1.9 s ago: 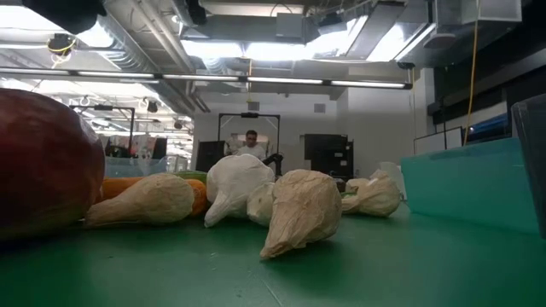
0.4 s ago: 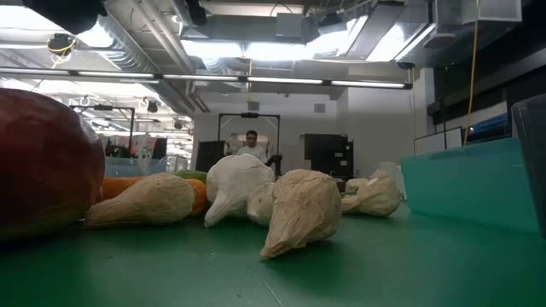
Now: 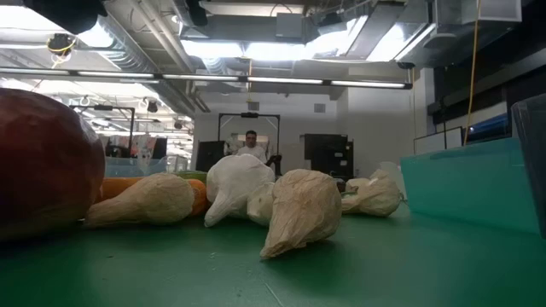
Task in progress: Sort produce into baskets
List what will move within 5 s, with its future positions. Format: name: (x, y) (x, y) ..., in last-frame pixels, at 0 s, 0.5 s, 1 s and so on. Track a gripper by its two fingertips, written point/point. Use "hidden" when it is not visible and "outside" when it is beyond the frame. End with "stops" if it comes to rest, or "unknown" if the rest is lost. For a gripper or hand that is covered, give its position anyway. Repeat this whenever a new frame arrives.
robot's left gripper: outside outside outside outside outside outside outside outside outside outside (239, 4)/outside

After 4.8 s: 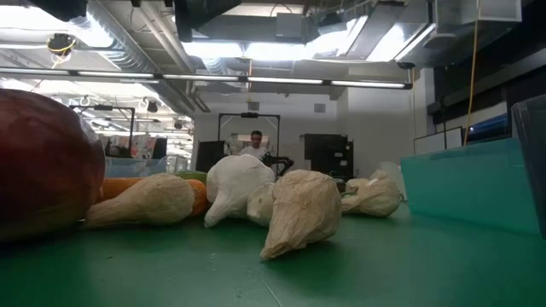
robot's left gripper: outside (239, 9)/outside (239, 9)/outside (244, 11)/outside (194, 28)/outside (73, 42)/outside outside (14, 96)/outside outside outside outside

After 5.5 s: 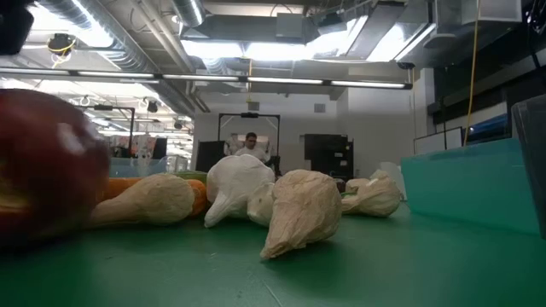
dark red grape bunch: hidden hidden hidden (103, 73) (121, 91) (140, 109) (154, 125) (147, 136) (139, 151) (132, 163) (131, 163)
robot's left gripper: outside outside outside (116, 77)/(147, 67) (178, 72)/(199, 70) (166, 107)/(185, 108) (144, 140)/(165, 140) (135, 150)/(157, 150) (140, 151)/(164, 150) (179, 140)/(194, 133) (180, 103)/(182, 69)
robot's right gripper: outside outside outside outside outside outside/(472, 9) outside/(469, 13) outside/(471, 14) stops

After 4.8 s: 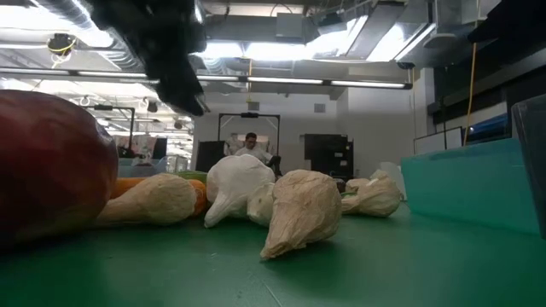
large red pomegranate: (43, 166) (43, 166) (43, 166) (47, 168) (65, 172) (80, 176) (70, 148) (60, 102) (101, 91) (157, 80) (150, 90)
robot's left gripper: (200, 113)/(198, 92) (119, 77)/(132, 15) outside/(69, 24) outside/(89, 79) outside/(131, 137) (26, 180)/(140, 151) (7, 146)/(112, 118) (12, 91)/(84, 79) (82, 79)/(122, 83) (149, 68)/(175, 75) (138, 85)/(163, 90)
robot's right gripper: outside/(474, 17) outside/(478, 19) outside/(481, 22) outside/(498, 29) outside/(506, 34) outside/(508, 37) outside/(507, 37) outside/(504, 36) outside/(504, 35) (543, 2)/(495, 30) outside/(489, 24)

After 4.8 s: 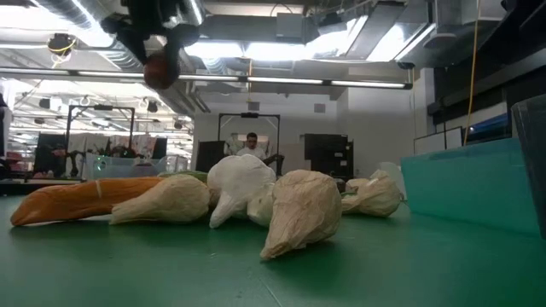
large red pomegranate: (161, 71) (134, 118) (122, 144) (115, 157) (119, 167) (121, 170) stops
robot's left gripper: (146, 65)/(171, 70) (121, 112)/(146, 119) (110, 141)/(137, 146) (98, 154)/(126, 160) (116, 155)/(146, 157) (138, 146)/(166, 146) (174, 109)/(195, 91) (183, 73)/(198, 46) (177, 70)/(196, 49) (175, 75)/(194, 57) (171, 84)/(191, 66)
robot's right gripper: outside/(489, 26) outside/(490, 25) outside/(490, 24) outside/(489, 22) outside/(489, 22) outside/(489, 22) outside outside/(331, 9) (254, 67)/(250, 87) (216, 137)/(215, 148) (229, 188)/(228, 190)

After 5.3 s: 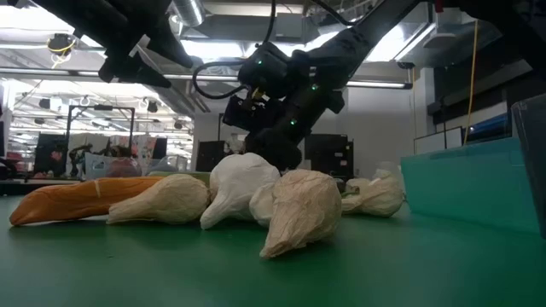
green cucumber: hidden (295, 143) (383, 106) (447, 77) (478, 51) (485, 92) (489, 141) hidden hidden hidden hidden
robot's right gripper: (230, 189)/(229, 188) (274, 147)/(271, 145) (394, 113)/(379, 113) (491, 47)/(471, 50) (482, 40)/(496, 48) (466, 85)/(489, 93) (479, 134)/(505, 142) (489, 140)/(515, 147) (479, 129)/(504, 137) (386, 30)/(397, 40) (264, 9)/(266, 23)

